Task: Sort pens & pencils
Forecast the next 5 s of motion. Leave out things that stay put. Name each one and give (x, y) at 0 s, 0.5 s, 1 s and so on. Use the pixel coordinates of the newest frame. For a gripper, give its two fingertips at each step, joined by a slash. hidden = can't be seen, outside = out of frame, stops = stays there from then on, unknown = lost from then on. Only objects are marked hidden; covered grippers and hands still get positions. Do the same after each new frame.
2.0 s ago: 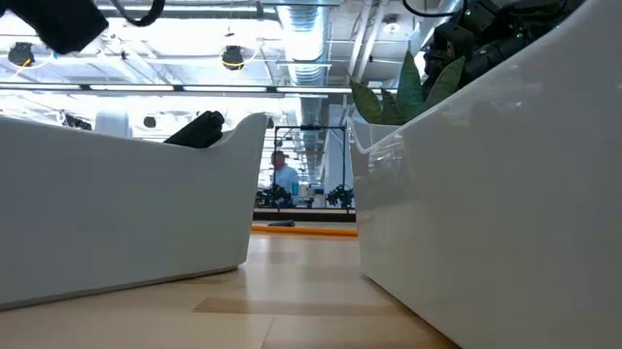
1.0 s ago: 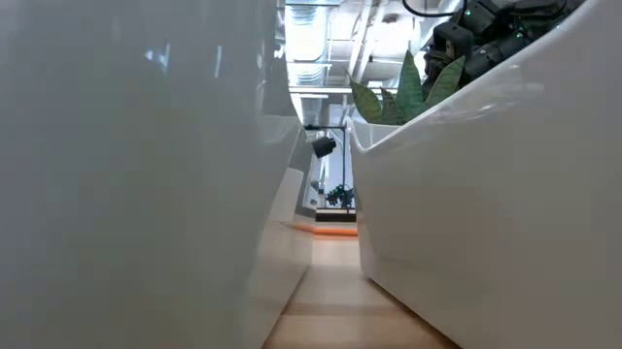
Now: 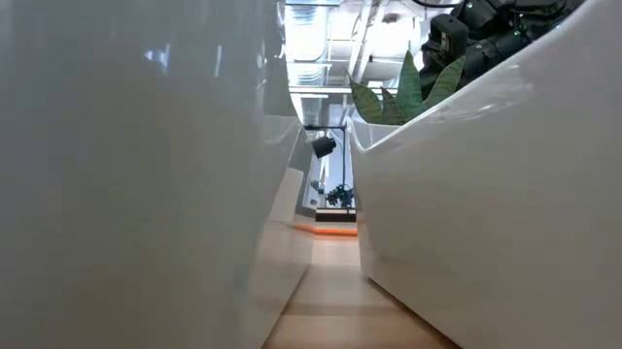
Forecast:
left gripper: outside outside (209, 97)/(243, 97) (233, 147)/(272, 147) (250, 176)/(288, 176) (259, 196)/(295, 196) (264, 209)/(298, 209) (266, 218)/(299, 218) (266, 222)/(299, 222) (267, 224)/(298, 224) (272, 224)/(293, 224)
right gripper: (405, 95)/(419, 99) (407, 101)/(421, 105) (411, 112)/(425, 116) (415, 120)/(429, 123) stops

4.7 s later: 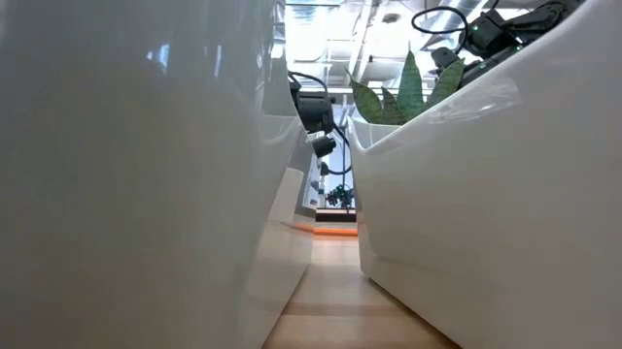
left gripper: (268, 224)/(297, 224) (274, 224)/(291, 224) (277, 222)/(287, 222) (276, 218)/(286, 218) (275, 210)/(284, 210) (257, 165)/(267, 165) (223, 98)/(234, 98) (194, 51)/(206, 51) (198, 36)/(210, 38) (226, 41)/(237, 47) (233, 48)/(244, 56)
right gripper: (416, 122)/(430, 126) (416, 122)/(430, 126) (416, 123)/(430, 126) (416, 123)/(430, 127) (416, 124)/(430, 128) (416, 124)/(430, 128) (415, 122)/(429, 126) (413, 114)/(427, 118) (412, 104)/(426, 108) (411, 93)/(425, 98) (413, 92)/(427, 96)

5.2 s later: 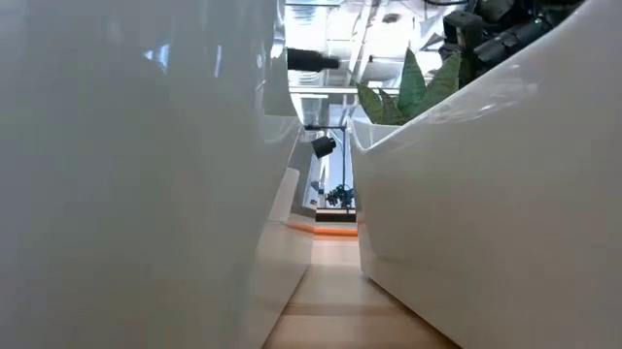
glossy white bin: (141, 174) (141, 174) (150, 174) (161, 174) stops
dark pen: (255, 54) (281, 129) hidden hidden hidden hidden hidden hidden hidden hidden hidden
left gripper: (228, 49)/(240, 58) (212, 53)/(263, 70) outside outside outside outside outside outside outside outside outside
right gripper: (415, 93)/(429, 97) (417, 95)/(430, 99) (417, 95)/(431, 99) (417, 95)/(431, 99) (417, 95)/(431, 99) (417, 95)/(431, 99) (417, 95)/(431, 99) (417, 95)/(431, 99) (417, 94)/(431, 98) (414, 89)/(428, 93) (405, 53)/(415, 60)

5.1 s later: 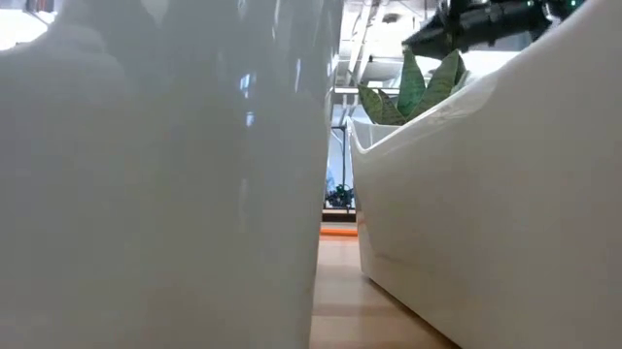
right gripper: (402, 43)/(412, 50) outside outside outside (277, 63)/(311, 63) (269, 94)/(307, 94) (263, 125)/(306, 125) (262, 152)/(306, 152) (262, 165)/(306, 165) (262, 174)/(306, 174) (262, 179)/(306, 179)

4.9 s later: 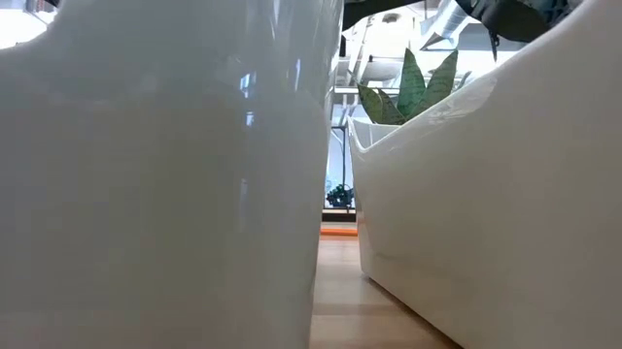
orange pencil: (309, 231) (309, 231) (309, 231) (309, 231) (303, 231) (294, 231) stops
right gripper: (262, 179)/(306, 179) (263, 182)/(307, 182) (265, 195)/(308, 195) (267, 211)/(311, 211) (269, 226)/(312, 226) (270, 229)/(311, 229) (270, 225)/(311, 225) (270, 225)/(311, 225) (272, 228)/(311, 228) (277, 231)/(306, 229) (283, 231)/(302, 229)

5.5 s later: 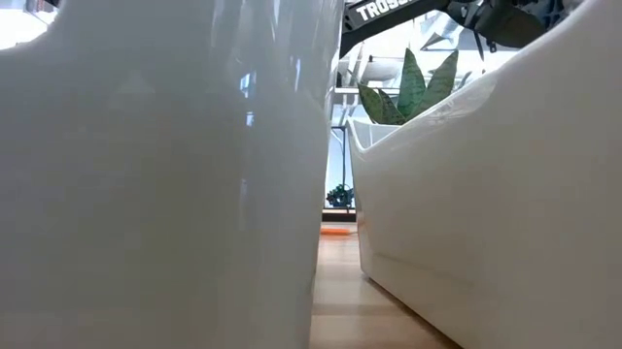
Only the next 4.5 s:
orange pencil: (298, 230) (303, 164) (307, 99) hidden hidden hidden (462, 19) (473, 65) (484, 69) (481, 78)
right gripper: (289, 232)/(297, 229) (292, 167)/(301, 164) (295, 102)/(306, 100) outside outside outside (433, 29)/(451, 25) (496, 63)/(510, 58) (537, 58)/(564, 52) (549, 58)/(593, 50)

